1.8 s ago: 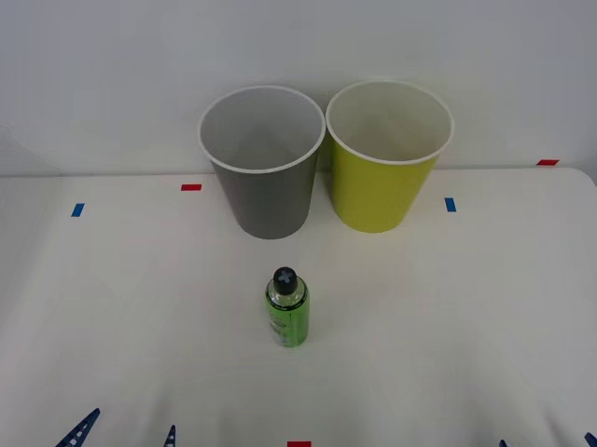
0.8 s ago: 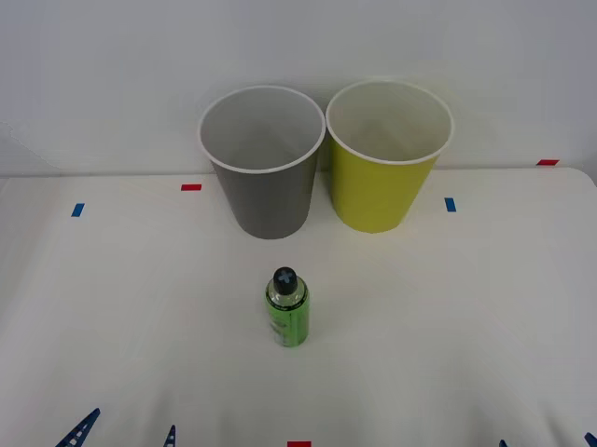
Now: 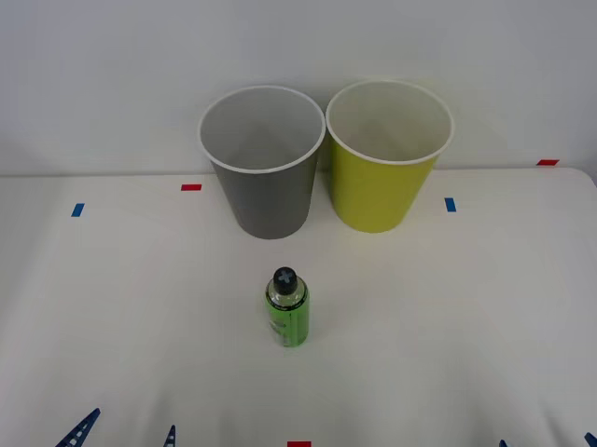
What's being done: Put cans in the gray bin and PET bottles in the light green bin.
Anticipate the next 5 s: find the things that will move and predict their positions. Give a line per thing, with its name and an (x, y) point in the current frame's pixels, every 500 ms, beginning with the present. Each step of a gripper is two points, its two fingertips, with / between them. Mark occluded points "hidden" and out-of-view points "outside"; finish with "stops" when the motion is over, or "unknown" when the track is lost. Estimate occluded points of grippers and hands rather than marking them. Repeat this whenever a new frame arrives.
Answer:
robot's left gripper: (170, 430)/(100, 414) (170, 430)/(100, 414) (172, 432)/(103, 416) (178, 417)/(113, 388) (174, 402)/(114, 369) (194, 399)/(138, 351) (235, 382)/(184, 331) (268, 363)/(220, 312) (292, 343)/(244, 296) (311, 330)/(263, 283) (326, 322)/(277, 277)

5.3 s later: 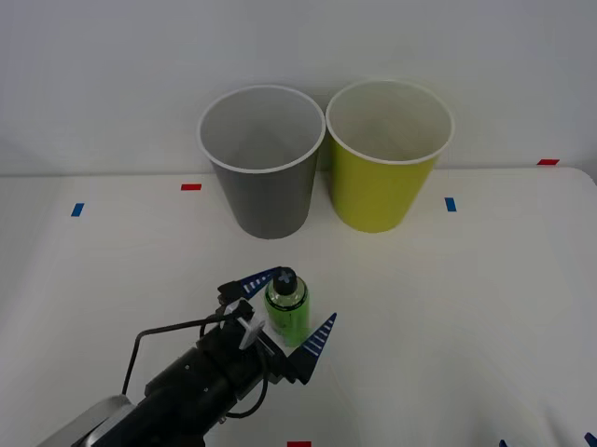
green PET bottle with black cap: (287, 309) (291, 312) (288, 302) (265, 261) (232, 220) (209, 139) (216, 73) (297, 42) (389, 33) (420, 20) (412, 62)
robot's left gripper: (332, 316)/(283, 272) (316, 301)/(300, 286) (307, 292)/(298, 283) (287, 253)/(277, 245) (255, 207)/(244, 200) (226, 118)/(213, 111) (242, 47)/(229, 40) (327, 9)/(314, 2) (417, 1)/outside outside outside

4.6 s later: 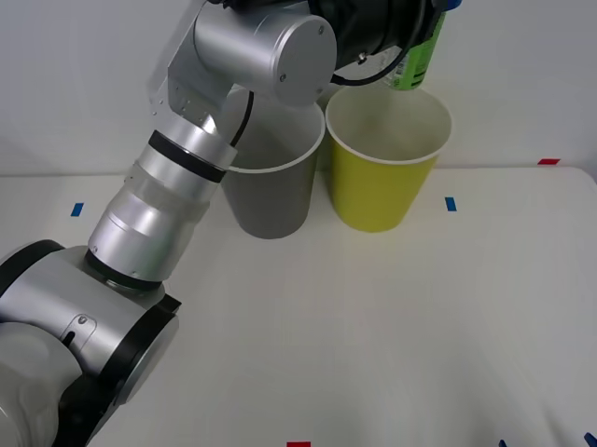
green PET bottle with black cap: (423, 18) (409, 73) (395, 124) (378, 153) (366, 175) stops
robot's left gripper: outside outside outside outside (303, 9)/outside (206, 81)/(137, 54) (172, 154)/(108, 139) (168, 202)/(106, 184) (155, 226)/(88, 213) (157, 290)/(91, 284) (177, 350)/(113, 338)

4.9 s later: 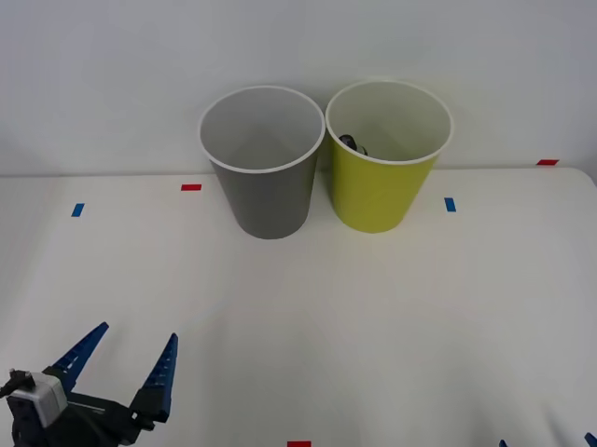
robot's left gripper: (173, 341)/(109, 330) (183, 369)/(118, 354) (190, 393)/(125, 378) (183, 428)/(115, 409) outside/(103, 432) outside/(100, 437) stops

